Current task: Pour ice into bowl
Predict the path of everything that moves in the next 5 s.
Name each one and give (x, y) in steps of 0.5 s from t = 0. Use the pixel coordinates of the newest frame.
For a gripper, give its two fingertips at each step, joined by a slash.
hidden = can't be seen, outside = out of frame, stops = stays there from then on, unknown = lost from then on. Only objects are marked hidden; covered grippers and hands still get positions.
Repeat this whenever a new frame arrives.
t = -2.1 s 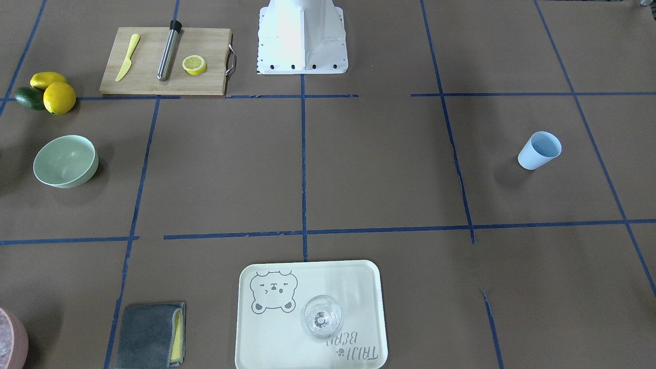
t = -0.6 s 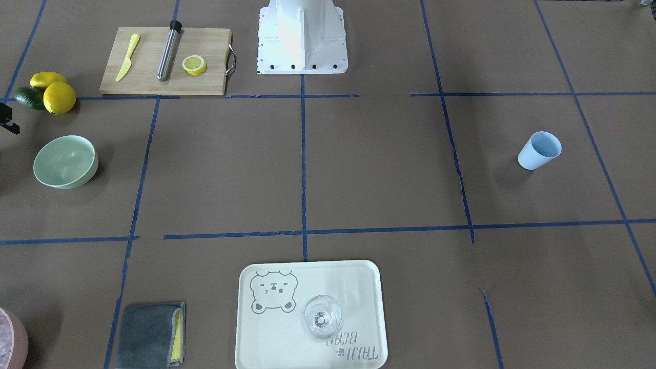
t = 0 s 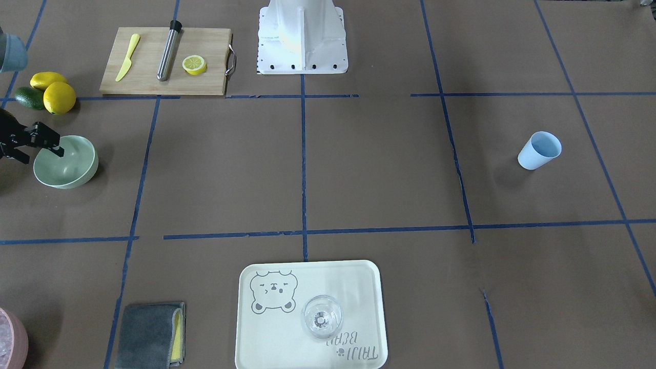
light green bowl: (66, 162) (114, 154) (162, 147) (215, 140) (291, 139) (349, 138) stops
robot's left gripper: outside outside outside outside outside outside outside outside/(633, 119) outside/(620, 133) (611, 145)/(575, 134) (580, 134)/(550, 125)
robot's right gripper: (63, 153)/(30, 160) (58, 164)/(40, 167) (82, 160)/(81, 160) (213, 141)/(212, 141) (315, 135)/(314, 135) (330, 139)/(328, 139) (336, 140)/(323, 140) (278, 136)/(248, 134) (209, 152)/(179, 149) (168, 157)/(138, 155) (165, 156)/(135, 155)

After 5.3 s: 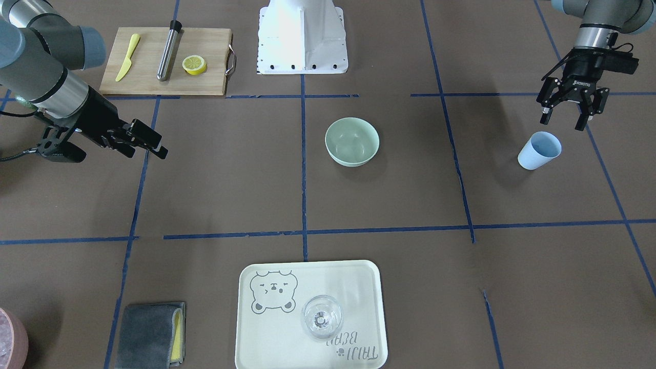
light blue cup: (539, 151) (539, 151) (539, 151) (540, 151) (541, 152) (543, 153) (545, 154) (541, 154) (515, 147) (462, 133) (416, 121)
robot's left gripper: (577, 131)/(544, 125) (566, 128)/(533, 126) (549, 132)/(517, 131) (546, 139)/(514, 140) (554, 147)/(522, 148) (553, 156)/(521, 158) (561, 164)/(528, 168) (555, 170)/(529, 173) (538, 162)/(508, 163) (482, 146)/(451, 146) (425, 135)/(402, 139)

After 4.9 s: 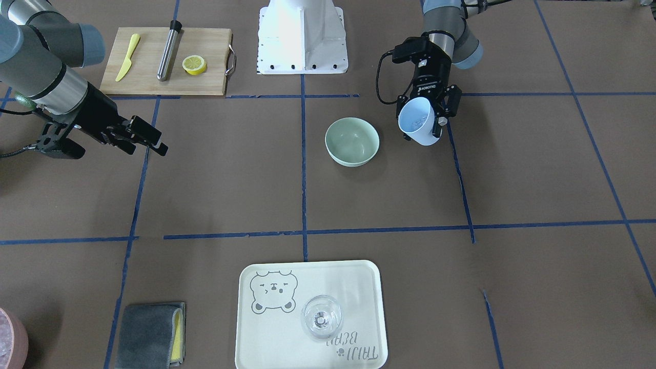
light blue cup: (419, 121) (404, 120) (389, 119) (380, 118) (377, 115) (392, 119) (422, 128) (452, 138) (495, 138) (542, 136) (548, 143)
robot's left gripper: (433, 136)/(407, 138) (400, 130)/(390, 138) (391, 128)/(394, 137) (374, 125)/(384, 133) (372, 123)/(383, 131) (379, 125)/(385, 133) (407, 152)/(402, 155) (464, 155)/(440, 156) (509, 148)/(482, 153) (551, 148)/(526, 153) (563, 156)/(541, 162)

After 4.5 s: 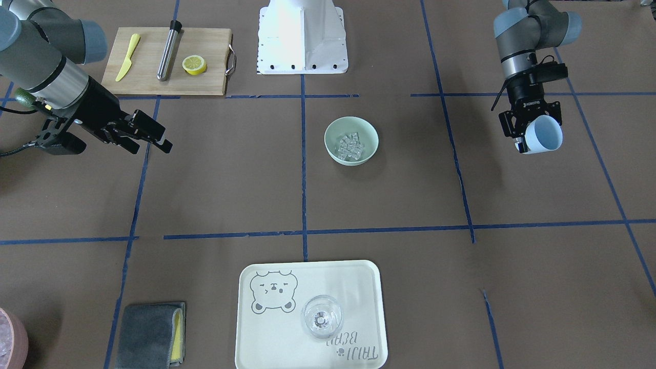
light blue cup: (541, 135) (548, 143) (552, 149) (550, 152) (547, 153) stops
robot's left gripper: (550, 148)/(525, 153) (563, 156)/(541, 161) (562, 161)/(540, 166) (560, 163)/(538, 169) (560, 162)/(532, 169) (558, 158)/(526, 166) (550, 144)/(517, 150) (557, 132)/(523, 137) (565, 120)/(529, 124) (579, 121)/(540, 124) (595, 136)/(552, 137)
robot's right gripper: (170, 151)/(140, 152) (171, 146)/(141, 148) (171, 142)/(141, 145) (171, 141)/(141, 144) (172, 141)/(142, 144) (173, 141)/(143, 144) (174, 140)/(144, 143) (174, 140)/(144, 142) (174, 140)/(144, 142) (188, 138)/(158, 141) (216, 135)/(185, 139)

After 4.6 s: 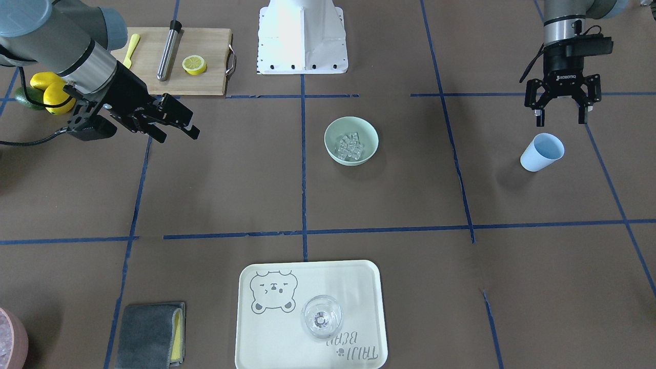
light green bowl: (352, 141) (352, 141) (352, 141) (352, 141) (352, 141) (346, 140) (321, 132) (297, 124) (209, 137) (121, 151) (93, 157)
clear ice cubes: (350, 147) (350, 147) (350, 147) (350, 147) (350, 147) (344, 145) (323, 138) (302, 131) (218, 143) (134, 155) (106, 161)
robot's left gripper: (582, 124)/(541, 127) (603, 138)/(558, 138) outside/(615, 140) outside/(654, 133) outside stops
robot's right gripper: (196, 137)/(165, 141) (224, 134)/(193, 139) (283, 124)/(249, 126) (338, 125)/(304, 124) (347, 133)/(314, 130) (339, 137)/(316, 135) (328, 135)/(326, 135) (271, 125)/(269, 124) (175, 137)/(173, 137) (91, 152)/(90, 152) (70, 163)/(68, 163)

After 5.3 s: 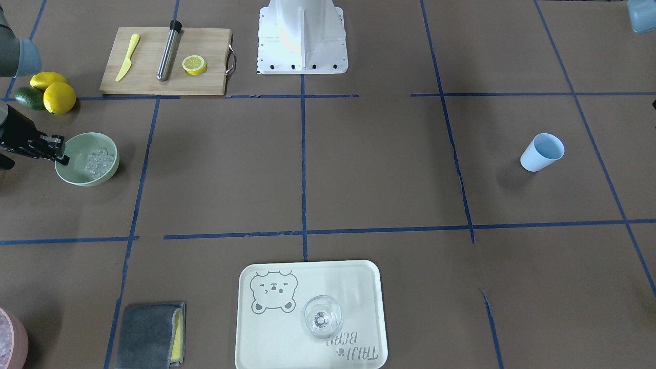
robot's right gripper: (68, 163)/(66, 163) (66, 160)/(50, 161) outside outside outside outside outside outside outside outside outside

